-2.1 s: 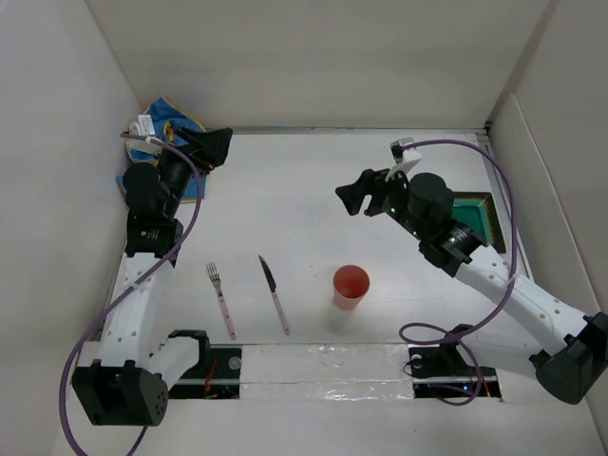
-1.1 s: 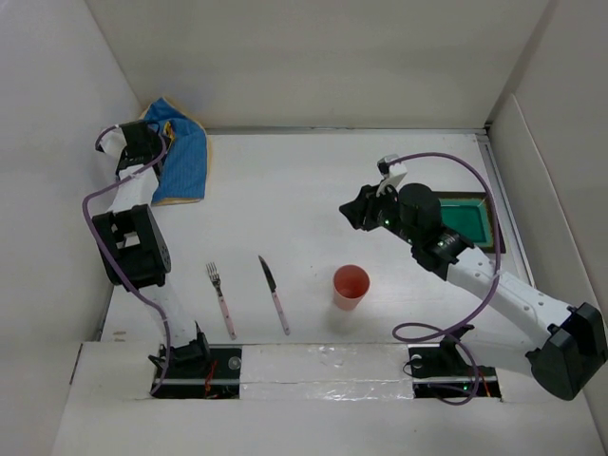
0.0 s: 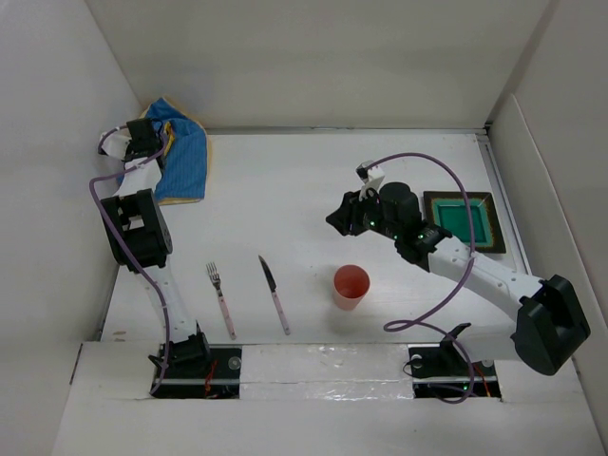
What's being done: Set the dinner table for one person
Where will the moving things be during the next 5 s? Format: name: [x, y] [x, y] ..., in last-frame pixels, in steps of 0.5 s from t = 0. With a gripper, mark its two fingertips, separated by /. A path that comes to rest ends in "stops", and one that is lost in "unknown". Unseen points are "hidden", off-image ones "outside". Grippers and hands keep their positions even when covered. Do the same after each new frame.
blue Pikachu placemat: [168, 155] [177, 156] [208, 133] [251, 105] [259, 126] [251, 156] [315, 113] [295, 160] [292, 166] [289, 165] [284, 163]
robot's left gripper: [152, 156]/[152, 151] [170, 121]/[171, 118] [176, 40]/[177, 38] outside [207, 22]/[208, 20] [272, 56]/[273, 54] [242, 9]/[243, 7] [232, 108]/[233, 106] [222, 111]/[223, 109] [219, 109]/[221, 107] [217, 109]/[218, 107]
robot's right gripper: [325, 219]/[333, 215] [321, 214]/[331, 209] [303, 190]/[319, 183] [295, 193]/[318, 184] [312, 155]/[336, 151] [299, 190]/[318, 184] [335, 156]/[359, 153] [351, 165]/[353, 165] [321, 204]/[333, 199] [325, 202]/[335, 198] [337, 188]/[337, 188]

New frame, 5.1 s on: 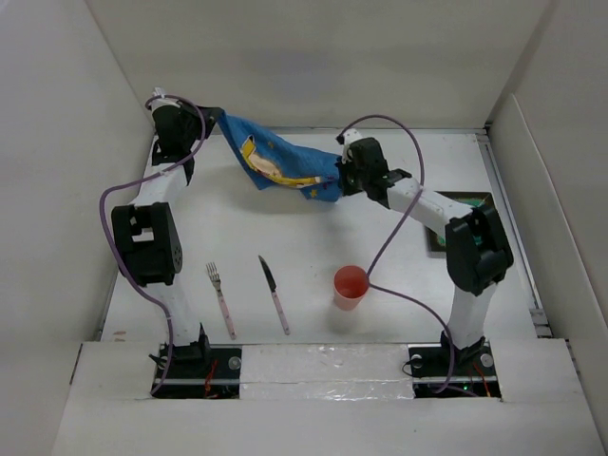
blue Pikachu placemat: [283, 162] [306, 128] [308, 117] [312, 102] [314, 124] [316, 160] [318, 186] stops
robot's left gripper: [217, 109]/[218, 107] [188, 70]/[189, 68] [205, 88]/[205, 86] [211, 77]/[211, 75] [235, 182]/[236, 180] [236, 203]/[236, 201] [237, 231]/[239, 216] [220, 157]/[222, 156] [239, 197]/[253, 198] [240, 199]/[254, 200] [237, 202]/[251, 202]
robot's right gripper: [340, 184]/[340, 184] [420, 110]/[420, 110] [413, 105]/[413, 105] [409, 84]/[409, 84] [392, 193]/[392, 193] [394, 209]/[394, 209] [398, 213]/[412, 215] [461, 219]/[466, 224] [477, 237]/[481, 259] [471, 236]/[471, 251] [476, 235]/[476, 238]

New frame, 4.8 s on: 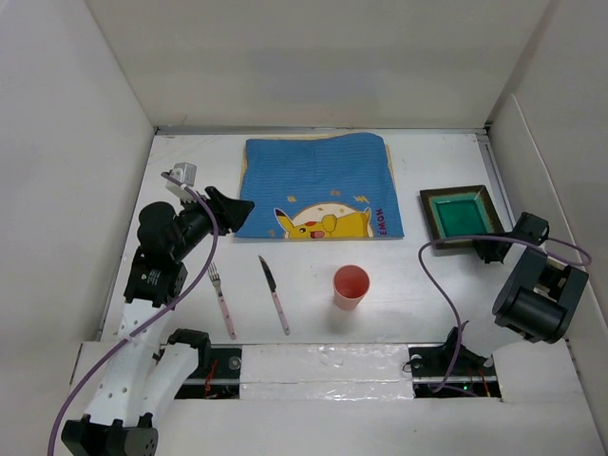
square green plate: [462, 218] [462, 214] [464, 194] [363, 177] [308, 177] [309, 185] [311, 191] stops
pink cup: [351, 287] [351, 287] [351, 287] [351, 287] [351, 287] [351, 287] [351, 287] [351, 287] [351, 287] [351, 287] [358, 194]
robot's right gripper: [474, 238]/[474, 243] [476, 234]/[476, 235] [484, 208]/[484, 209] [387, 157]/[387, 157] [335, 171]/[335, 171] [336, 177]/[336, 177] [338, 177]/[345, 184] [366, 166]/[366, 166] [364, 248]/[379, 245] [358, 272]/[366, 270] [374, 194]/[374, 194]

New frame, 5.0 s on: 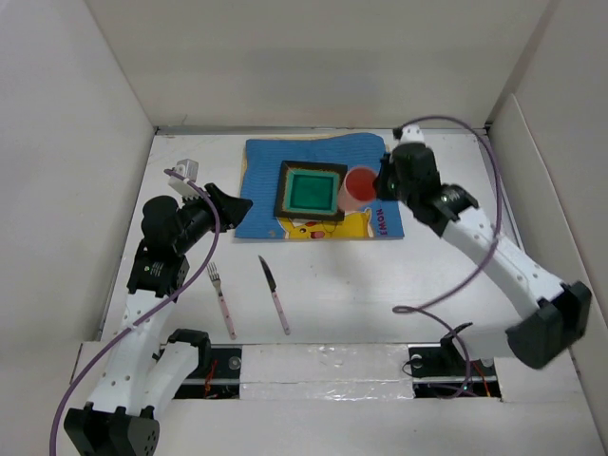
pink cup: [358, 188] [362, 137] [370, 141] stops
pink-handled knife: [275, 294] [275, 294] [275, 294] [275, 294] [275, 294] [275, 294] [274, 294] [290, 267] [346, 201] [357, 187] [358, 189]
robot's right gripper: [376, 183]/[376, 183] [380, 131]/[380, 131] [390, 138]/[390, 138] [381, 129]/[394, 132] [377, 131]/[377, 131] [285, 297]/[296, 290] [276, 310]/[282, 306] [291, 285]/[291, 285] [351, 213]/[351, 213] [359, 198]/[359, 198] [358, 198]/[363, 198]

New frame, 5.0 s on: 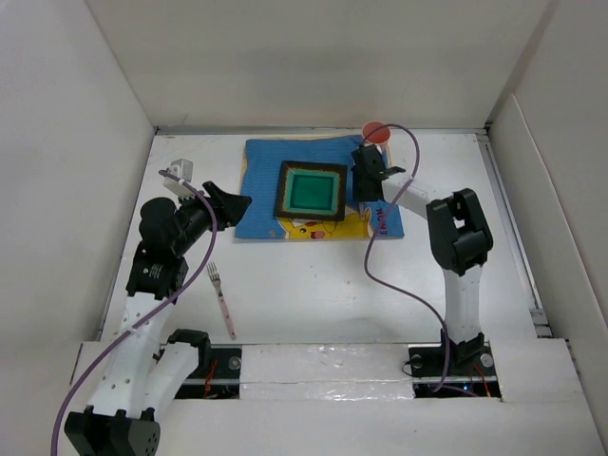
pink-handled fork: [221, 300] [221, 300] [221, 300] [221, 300] [221, 300] [221, 301] [220, 301] [220, 301] [218, 300] [223, 276] [259, 180]
robot's left gripper: [234, 199]/[248, 197] [234, 213]/[237, 212] [208, 224]/[216, 219] [209, 285]/[223, 276] [212, 292]/[230, 283] [226, 296]/[242, 287] [237, 233]/[241, 230] [207, 197]/[213, 194] [198, 217]/[214, 213] [192, 222]/[205, 216] [191, 222]/[203, 217]
robot's right gripper: [358, 198]/[363, 198] [354, 202]/[354, 202] [326, 239]/[326, 239] [333, 230]/[333, 230] [345, 223]/[345, 223] [360, 216]/[360, 216] [323, 241]/[323, 241] [238, 299]/[247, 291] [218, 307]/[227, 300] [223, 275]/[223, 275] [261, 172]/[261, 172]

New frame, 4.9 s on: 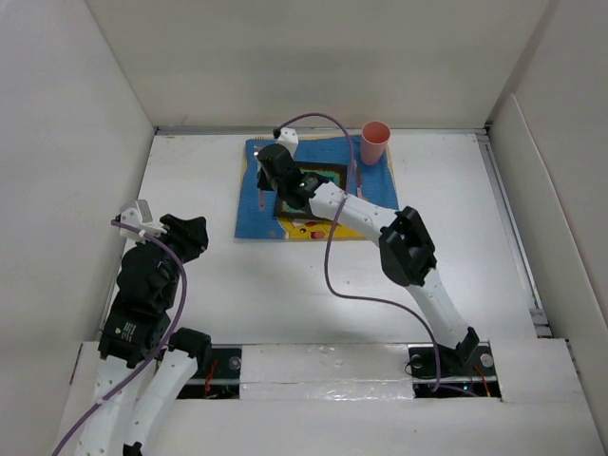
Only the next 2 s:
pink-handled fork: [259, 178] [257, 194] [262, 195] stops
robot's right gripper: [260, 177]/[260, 177] [260, 193]/[260, 193] [261, 193]/[266, 194] [253, 188]/[267, 191] [272, 195]/[297, 185]

